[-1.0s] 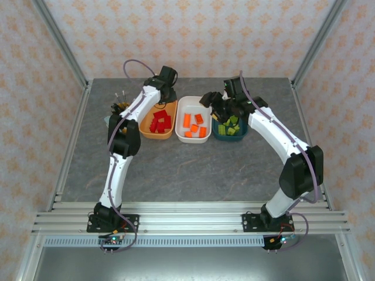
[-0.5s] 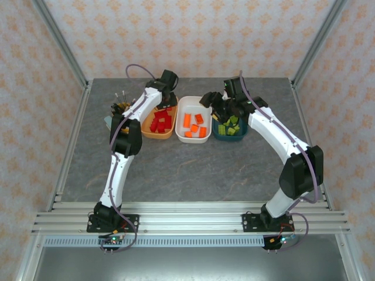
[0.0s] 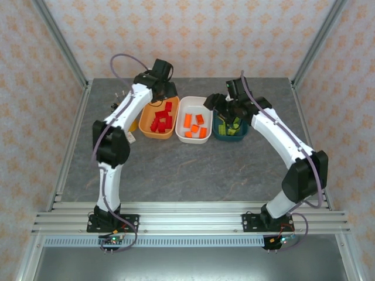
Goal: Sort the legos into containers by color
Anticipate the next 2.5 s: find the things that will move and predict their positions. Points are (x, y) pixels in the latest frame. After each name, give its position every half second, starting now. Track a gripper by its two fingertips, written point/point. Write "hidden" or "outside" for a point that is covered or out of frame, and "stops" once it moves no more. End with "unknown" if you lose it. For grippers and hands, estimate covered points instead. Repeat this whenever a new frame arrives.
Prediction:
robot's left gripper: (158, 97)/(171, 93) (120, 128)/(142, 118) (87, 149)/(112, 142) (106, 141)/(128, 138) (107, 135)/(128, 131) (108, 134)/(128, 130)
robot's right gripper: (207, 105)/(219, 114) (229, 107)/(249, 117) (258, 128)/(282, 135) (253, 131)/(274, 136) (258, 133)/(277, 138) (257, 128)/(276, 134)

